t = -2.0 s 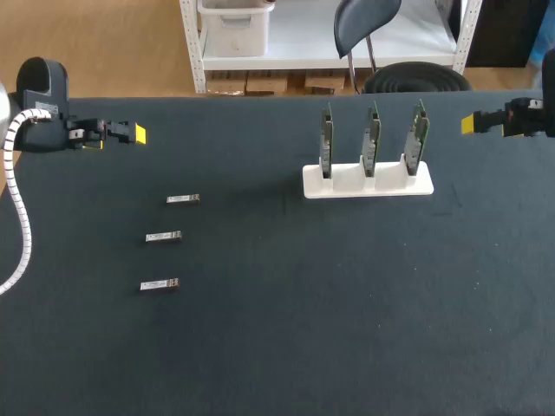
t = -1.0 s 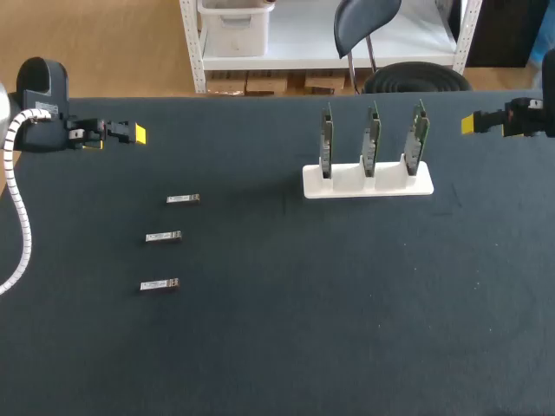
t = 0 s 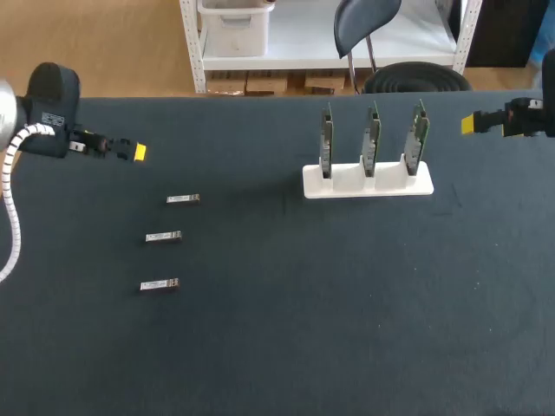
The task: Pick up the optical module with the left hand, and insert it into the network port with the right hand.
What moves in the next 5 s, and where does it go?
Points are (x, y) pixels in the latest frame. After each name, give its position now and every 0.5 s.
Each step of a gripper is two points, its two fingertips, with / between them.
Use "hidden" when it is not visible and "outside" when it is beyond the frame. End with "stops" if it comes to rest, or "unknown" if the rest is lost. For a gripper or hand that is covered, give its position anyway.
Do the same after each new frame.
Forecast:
small silver optical module: (183, 199) (183, 199) (183, 199) (183, 199) (183, 199) (183, 199) (184, 194) (186, 173) (197, 90) (225, 37) (263, 24)
robot's left gripper: (102, 144)/(141, 153) (128, 146)/(154, 174) (149, 159)/(155, 197) (168, 172)/(161, 210) (169, 177)/(170, 212) (169, 180)/(172, 213) (169, 191)/(170, 205) (173, 181)/(175, 185) (175, 78)/(179, 81) (208, 34)/(212, 36) (261, 45)/(263, 47)

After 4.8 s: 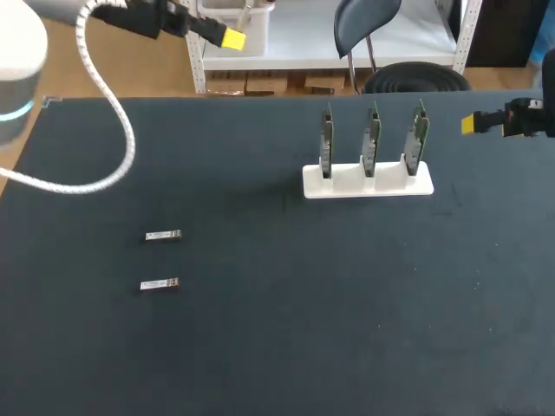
small silver optical module: (245, 17) (290, 34) (320, 55) (330, 62) (332, 70) (334, 77) (336, 82) stops
robot's left gripper: (238, 41)/(241, 43) (292, 55)/(293, 57) (321, 72)/(322, 76) (329, 79)/(330, 82) (327, 86)/(328, 89) (333, 94)/(334, 97) (335, 99)/(336, 102) stops
robot's right gripper: (466, 129)/(503, 132) (466, 129)/(503, 132) (466, 129)/(503, 132) (466, 129)/(503, 132) (466, 129)/(503, 132) (466, 129)/(503, 132) (466, 129)/(503, 132) (462, 112)/(498, 105) (437, 85)/(462, 62) (397, 100)/(402, 68) (374, 92)/(366, 60)

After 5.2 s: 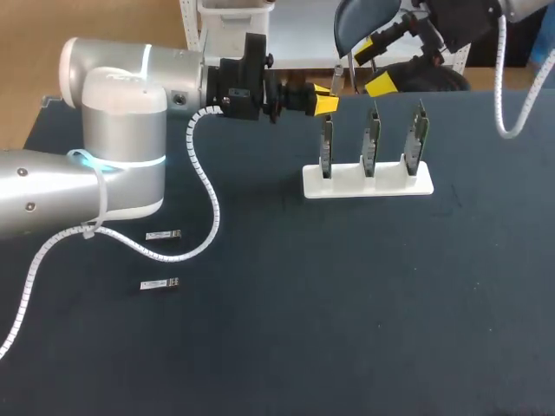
robot's left gripper: (335, 99)/(335, 103) (335, 99)/(335, 103) (335, 99)/(335, 103) (335, 99)/(335, 103) (335, 99)/(336, 103) (335, 99)/(335, 103) (335, 100)/(336, 103) (333, 93)/(337, 109) (311, 95)/(317, 124) (309, 108)/(315, 135) (312, 110)/(316, 137)
robot's right gripper: (368, 89)/(356, 61) (362, 82)/(347, 60) (355, 84)/(343, 61) (346, 89)/(338, 63) (342, 90)/(335, 63) (337, 84)/(330, 62) (334, 76)/(333, 72) (335, 77)/(334, 73) (337, 76)/(335, 72) (339, 75)/(338, 71) (341, 75)/(340, 71)

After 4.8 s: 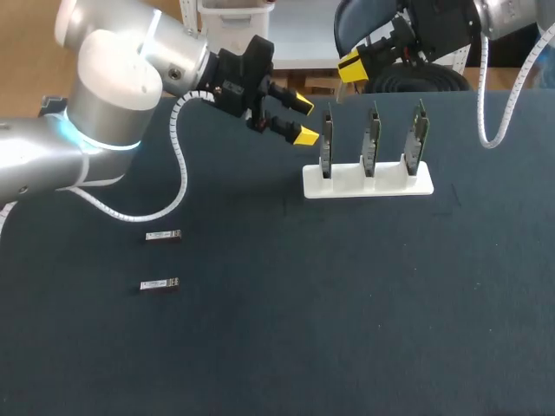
small silver optical module: (343, 85) (342, 87) (341, 89) (334, 93) (331, 96) (329, 99) stops
robot's right gripper: (341, 75)/(340, 71) (341, 76)/(340, 72) (340, 78)/(339, 74) (333, 84)/(332, 80) (328, 88)/(327, 84) (324, 93)/(323, 88) (324, 96)/(323, 91) (323, 92)/(322, 86) (326, 93)/(325, 88) stops

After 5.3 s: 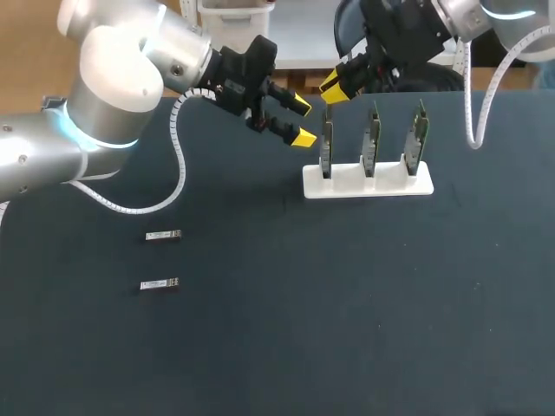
small silver optical module: (330, 101) (330, 101) (330, 101) (330, 102) (330, 103) (329, 109) (328, 123) stops
robot's right gripper: (325, 97)/(324, 92) (325, 95)/(324, 90) (325, 96)/(324, 91) (324, 93)/(323, 87) (325, 97)/(324, 91) (326, 101)/(325, 95) (327, 100)/(325, 82) (340, 98)/(335, 73) (330, 95)/(330, 92) (324, 97)/(324, 97) (325, 101)/(325, 101)

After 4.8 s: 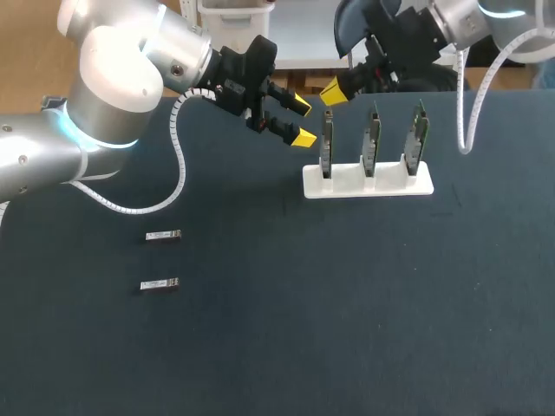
robot's left gripper: (308, 112)/(312, 140) (308, 112)/(312, 140) (308, 112)/(312, 140) (308, 112)/(312, 140) (308, 112)/(312, 140) (308, 112)/(312, 140) (308, 112)/(312, 140) (308, 112)/(312, 140) (306, 97)/(311, 128) (242, 109)/(248, 145) (170, 171)/(176, 209)
robot's right gripper: (324, 99)/(324, 99) (325, 105)/(325, 105) (324, 110)/(324, 110) (328, 89)/(328, 89) (365, 84)/(365, 84) (389, 94)/(389, 94) (395, 98)/(395, 98) (397, 103)/(395, 97) (400, 114)/(392, 87) stops

